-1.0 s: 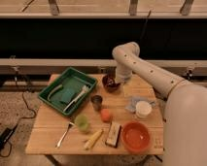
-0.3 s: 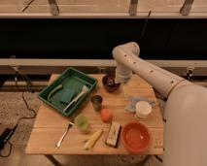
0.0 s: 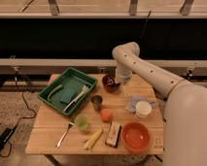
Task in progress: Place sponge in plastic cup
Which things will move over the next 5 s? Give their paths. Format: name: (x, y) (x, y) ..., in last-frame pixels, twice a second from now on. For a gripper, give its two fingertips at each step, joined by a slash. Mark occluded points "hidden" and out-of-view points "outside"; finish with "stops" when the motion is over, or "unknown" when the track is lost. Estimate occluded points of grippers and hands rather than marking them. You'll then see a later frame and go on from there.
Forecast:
robot's right gripper: (124, 100)/(115, 86) (124, 100)/(115, 86) (124, 100)/(115, 86) (124, 99)/(115, 86) (113, 95)/(102, 82) (93, 92)/(81, 80) (78, 92)/(63, 82) (74, 96)/(59, 87) (70, 99)/(55, 91) (71, 98)/(57, 91) (74, 99)/(60, 92)

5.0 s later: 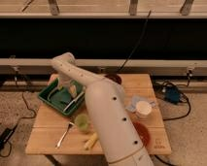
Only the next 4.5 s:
teal sponge: (67, 96) (66, 96) (67, 97) (68, 96) (73, 92) (77, 104) (79, 113) (78, 118) (78, 119) (79, 120)
robot's right gripper: (74, 99)/(60, 92) (75, 101)/(60, 94) (72, 101)/(64, 97) (70, 96)/(69, 95) (75, 93)/(74, 93) (79, 104)/(77, 103) (82, 113)/(79, 112) (88, 120)/(72, 114) (90, 122)/(69, 114) (91, 122)/(70, 114)

